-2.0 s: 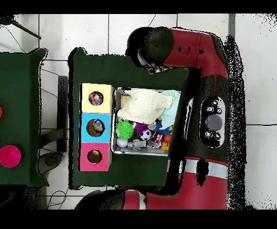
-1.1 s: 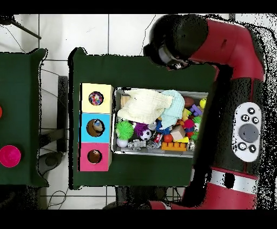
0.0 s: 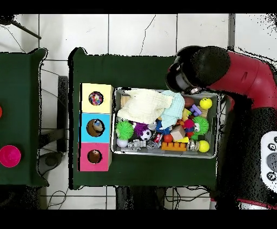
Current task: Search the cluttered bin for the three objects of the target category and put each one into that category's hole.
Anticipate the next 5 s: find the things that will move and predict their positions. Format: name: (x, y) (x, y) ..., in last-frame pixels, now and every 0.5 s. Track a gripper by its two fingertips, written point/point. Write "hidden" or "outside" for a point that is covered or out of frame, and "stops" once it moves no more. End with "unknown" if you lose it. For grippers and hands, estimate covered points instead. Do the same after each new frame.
gripper: (185, 81)/(185, 81) (176, 94)/(176, 94) (176, 107)/(176, 107) (186, 109)/(186, 109) (189, 116)/(189, 116) (182, 119)/(182, 119) (175, 123)/(175, 123) (168, 139)/(168, 139) (172, 148)/(172, 148) (171, 149)/(171, 149) (168, 147)/(168, 147)

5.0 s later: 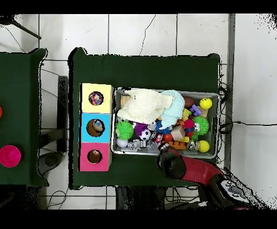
gripper: (168, 147)/(168, 147) (169, 147)/(169, 148) (169, 146)/(170, 148) (170, 146)/(172, 148) (168, 142)/(173, 147) (173, 146)/(173, 146) (173, 145)/(173, 145) (172, 144)/(173, 145) (172, 144)/(173, 145) (172, 144)/(173, 145) (173, 149)/(175, 152)

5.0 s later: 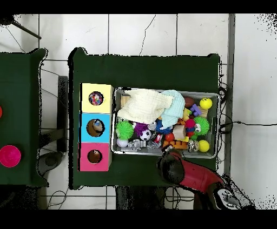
gripper: (173, 149)/(175, 151) (178, 150)/(181, 156) (174, 153)/(178, 160) (171, 151)/(175, 157) (173, 149)/(177, 155) (179, 146)/(184, 152) (179, 147)/(185, 151) (178, 149)/(184, 153) (179, 149)/(184, 152) (179, 150)/(182, 151) (179, 150)/(182, 152)

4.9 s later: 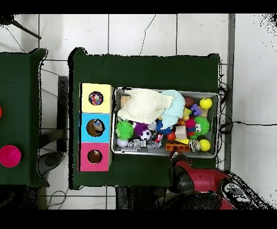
gripper: (179, 150)/(182, 152) (178, 150)/(181, 152) (178, 151)/(180, 153) (176, 151)/(179, 153) (175, 151)/(177, 154) (169, 150)/(175, 156) (166, 150)/(172, 156) stops

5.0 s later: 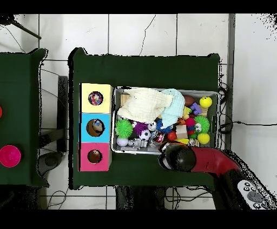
light blue cloth: (172, 107) (172, 107) (172, 107) (172, 107) (172, 107) (172, 107) (172, 106) (174, 106) (175, 107) (173, 108) (168, 114)
gripper: (166, 148)/(172, 154) (168, 140)/(174, 146) (172, 125)/(179, 131) (177, 114)/(183, 120) (177, 110)/(183, 116) (170, 110)/(176, 115) (172, 109)/(178, 114) (177, 110)/(182, 115) (179, 113)/(179, 113) (176, 115)/(177, 115) (170, 123)/(170, 123)

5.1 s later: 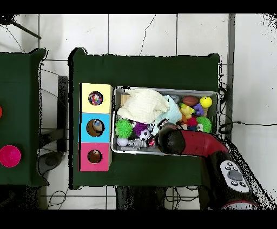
light blue cloth: (167, 116) (161, 122) (150, 126) (139, 132) (141, 132) (145, 130) (145, 130) (145, 130) (144, 131) stops
gripper: (169, 125)/(169, 125) (161, 132)/(161, 132) (142, 136)/(142, 136) (124, 137)/(125, 137) (129, 138)/(129, 138) (141, 134)/(144, 140) (141, 134)/(144, 141) (141, 134)/(144, 141) (139, 137)/(143, 145) (135, 138)/(139, 147) (143, 138)/(147, 146)

